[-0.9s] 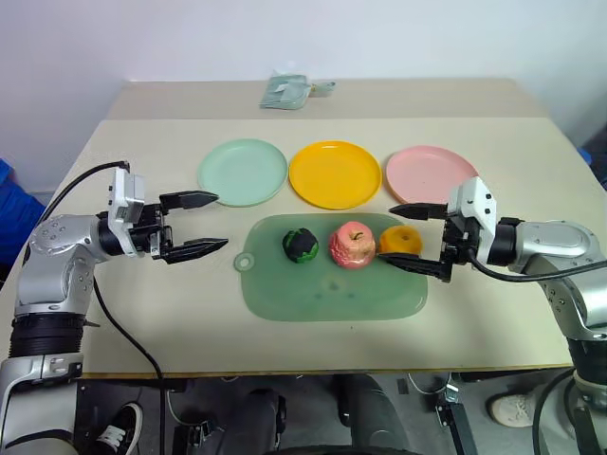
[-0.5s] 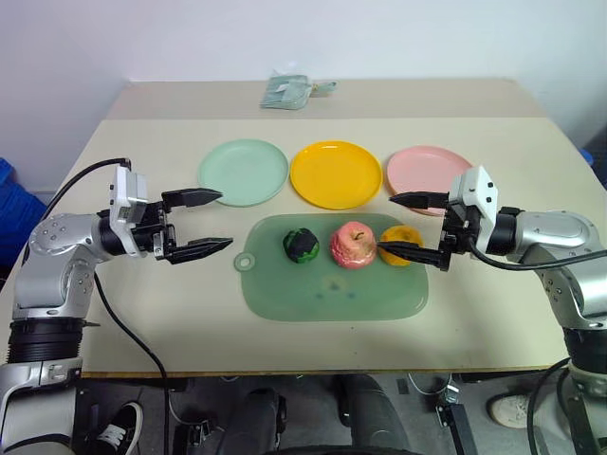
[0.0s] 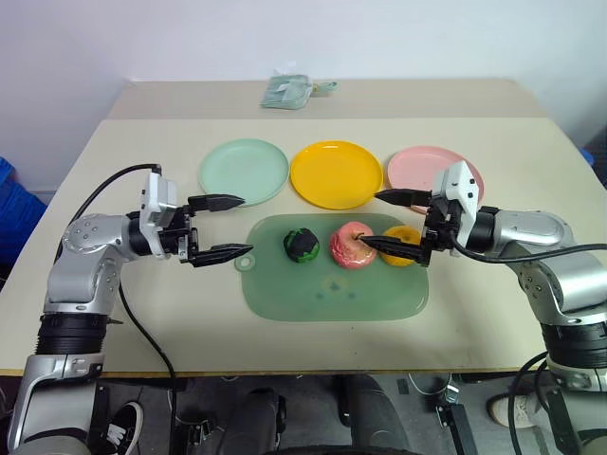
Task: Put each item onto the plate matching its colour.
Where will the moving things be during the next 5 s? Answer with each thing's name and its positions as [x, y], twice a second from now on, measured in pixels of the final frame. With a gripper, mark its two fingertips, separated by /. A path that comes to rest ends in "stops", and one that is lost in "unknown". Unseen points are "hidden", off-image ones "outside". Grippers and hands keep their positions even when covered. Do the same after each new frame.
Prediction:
dark mangosteen with green leaves: [301, 246] [304, 246] [306, 247] [282, 197] [265, 173] [266, 181] stops
pink apple: [353, 245] [356, 245] [358, 246] [358, 246] [358, 246] [356, 245] [353, 245] [354, 175] [405, 179] [422, 185] [428, 187]
left gripper: [245, 201]/[253, 246] [281, 210]/[290, 253] [302, 224]/[310, 260] [277, 185]/[291, 209] [242, 148]/[269, 163] [254, 161]/[274, 188] [267, 209]/[268, 251] [264, 195]/[271, 236] [263, 183]/[274, 223] stops
right gripper: [374, 195]/[358, 238] [375, 205]/[362, 251] [380, 209]/[367, 255] [384, 185]/[364, 228] [379, 173]/[355, 213] [367, 195]/[346, 234] [354, 221]/[338, 257] [368, 154]/[340, 183] [417, 159]/[395, 167] [409, 194]/[386, 222] [399, 222]/[381, 251]

